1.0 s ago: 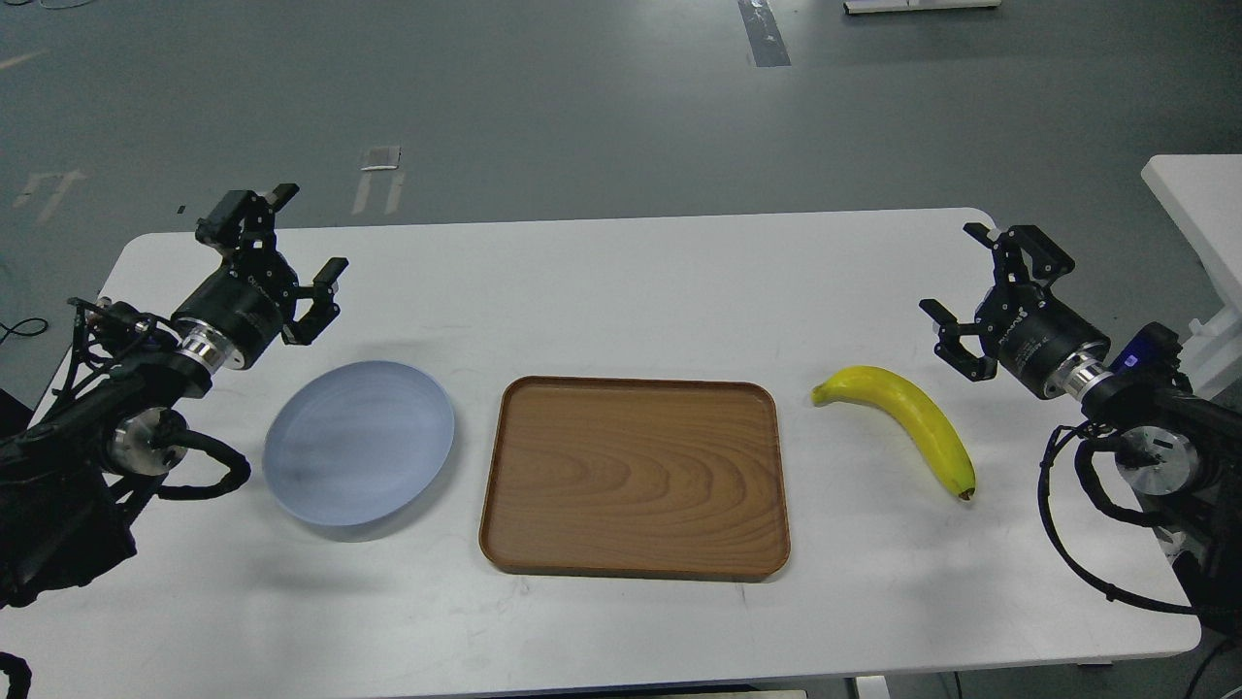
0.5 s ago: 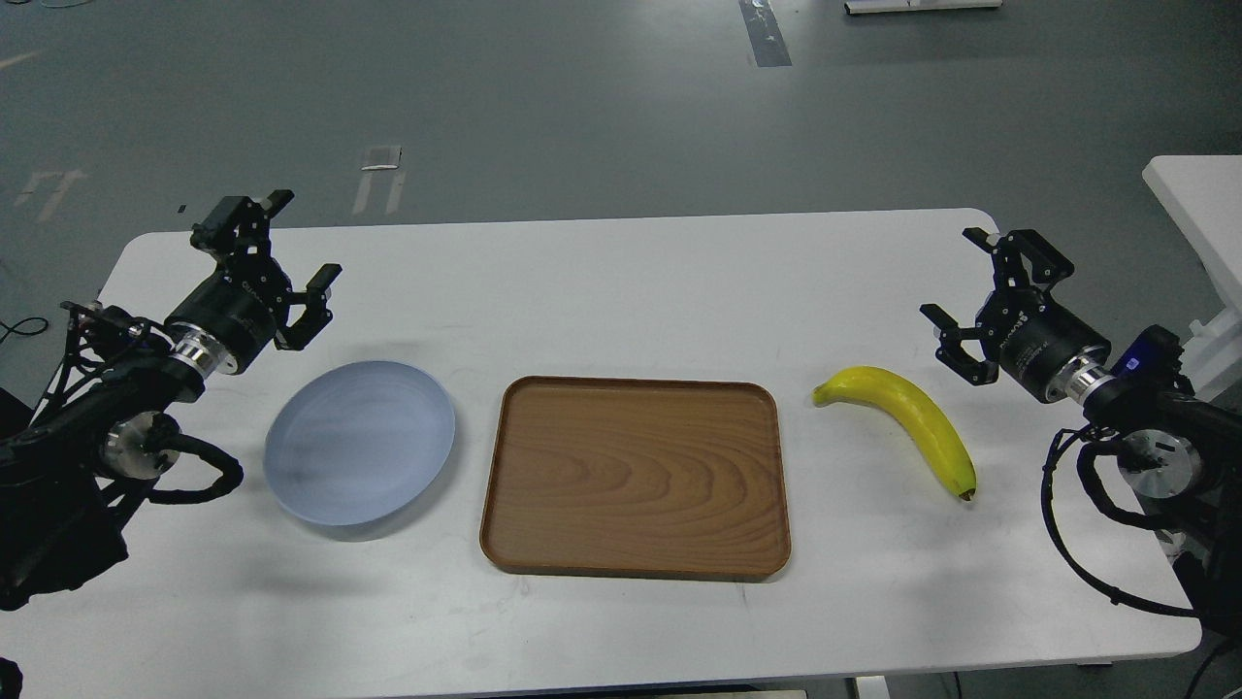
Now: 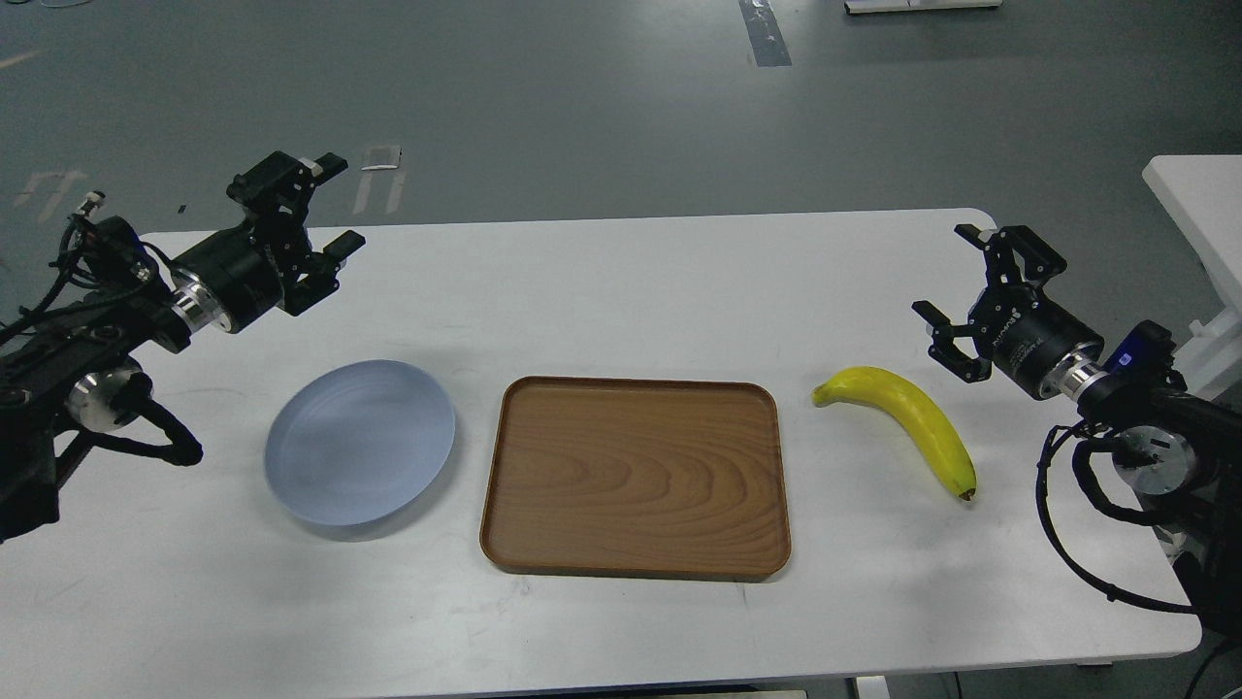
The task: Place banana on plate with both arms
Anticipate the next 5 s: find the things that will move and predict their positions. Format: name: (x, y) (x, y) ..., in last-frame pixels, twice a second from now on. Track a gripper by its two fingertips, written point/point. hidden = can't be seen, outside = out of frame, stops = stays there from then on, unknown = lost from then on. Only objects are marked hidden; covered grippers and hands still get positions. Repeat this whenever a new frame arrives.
light blue plate: (359, 443) (359, 443) (359, 443) (359, 443) (359, 436) (443, 384) (601, 392) (662, 455) (667, 471) stops
robot's left gripper: (342, 154)/(359, 224) (333, 329)/(275, 319) (291, 417)/(233, 412) (292, 423)/(260, 422) (288, 419)/(288, 419) (325, 323)/(325, 323) (578, 331)/(578, 331) (615, 392)/(615, 392) (635, 418)/(585, 385) (598, 198)/(565, 244) (310, 149)/(358, 221)
robot's right gripper: (967, 225)/(924, 295) (964, 223)/(922, 294) (960, 223)/(919, 294) (962, 225)/(921, 296) (964, 225)/(923, 296) (969, 222)/(928, 293) (974, 223)/(933, 294) (1005, 223)/(963, 295) (1005, 227)/(963, 298) (1016, 223)/(973, 294) (1006, 254)/(990, 324)

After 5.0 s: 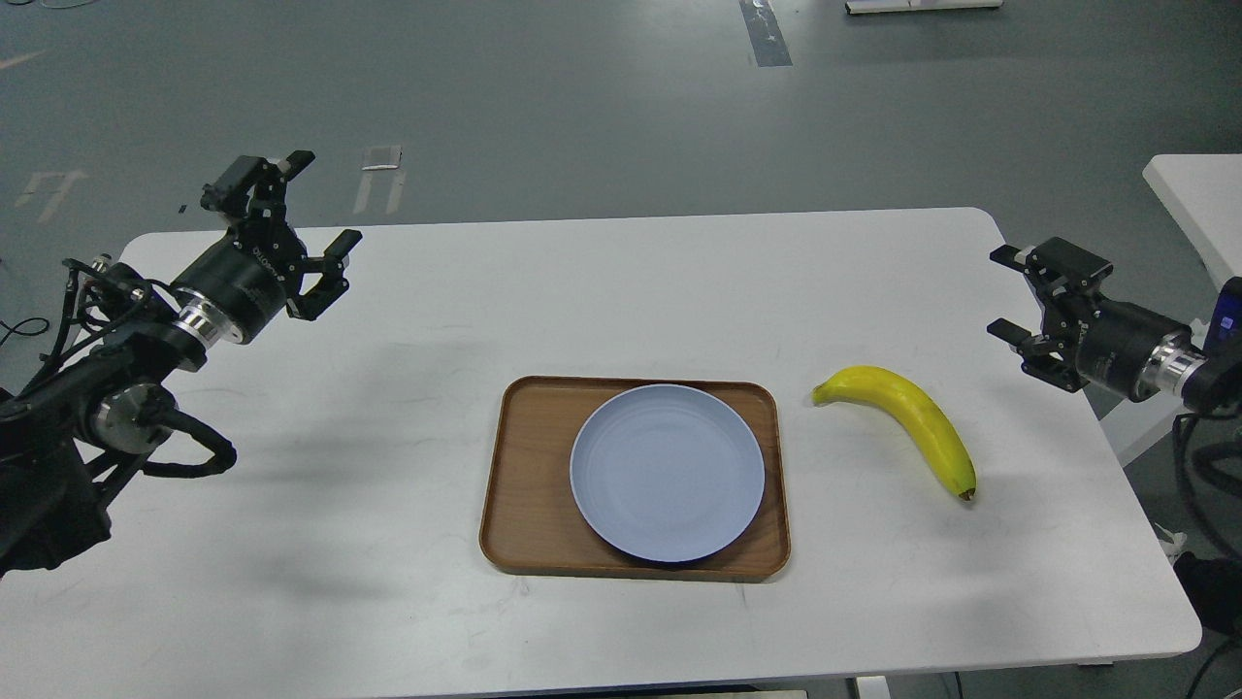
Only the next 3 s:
yellow banana: (904, 419) (904, 419) (904, 419) (904, 419) (792, 308) (675, 400) (671, 440)
robot's left gripper: (307, 150)/(355, 221) (300, 153)/(349, 224) (293, 158)/(343, 229) (286, 156)/(336, 227) (276, 152)/(326, 224) (246, 141)/(300, 214) (240, 139)/(294, 211)
robot's right gripper: (1005, 252)/(991, 323) (921, 343)/(979, 344) (883, 413)/(937, 392) (915, 427)/(917, 426) (792, 309)/(794, 308) (682, 402)/(691, 394) (659, 423)/(708, 382)

